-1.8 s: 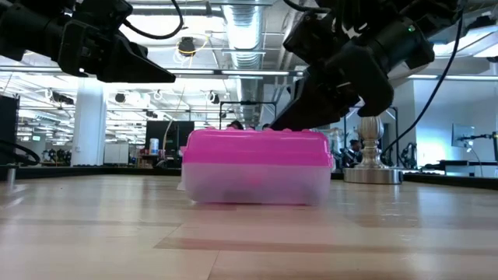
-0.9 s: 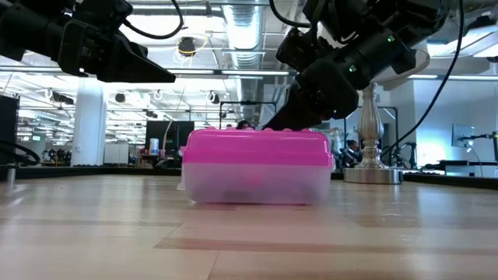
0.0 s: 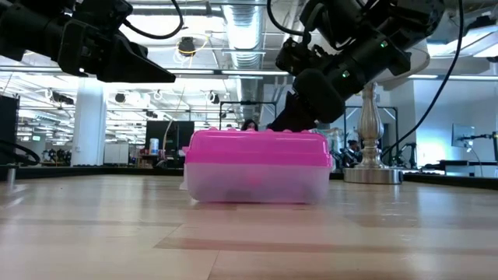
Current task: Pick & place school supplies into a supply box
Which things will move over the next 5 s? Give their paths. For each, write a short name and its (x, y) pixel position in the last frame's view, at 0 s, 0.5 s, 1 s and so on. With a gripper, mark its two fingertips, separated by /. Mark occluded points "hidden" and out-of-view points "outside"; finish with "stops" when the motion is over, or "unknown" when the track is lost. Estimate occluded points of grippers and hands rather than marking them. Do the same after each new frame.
robot's left gripper: (175, 77)/(171, 76) (180, 70)/(172, 67) (223, 118)/(217, 117) (227, 135)/(222, 135) (227, 135)/(222, 135) (226, 79)/(222, 79) (163, 38)/(162, 38) (135, 49)/(133, 47) (131, 65)/(130, 65) (128, 61)/(126, 61) (133, 54)/(129, 53)
robot's right gripper: (262, 141)/(262, 141) (260, 136)/(260, 136) (273, 130)/(273, 130) (284, 137)/(284, 137) (283, 137)/(283, 137) (273, 85)/(273, 85) (320, 53)/(320, 53) (344, 78)/(344, 78) (356, 79)/(356, 79) (380, 72)/(380, 72) (387, 67)/(387, 67)

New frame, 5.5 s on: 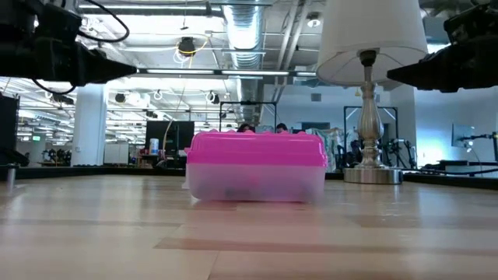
robot's right gripper: (388, 76)/(388, 76) (388, 75)/(388, 75) (390, 74)/(390, 74) (390, 74)/(390, 74) (402, 68)/(402, 68) stops

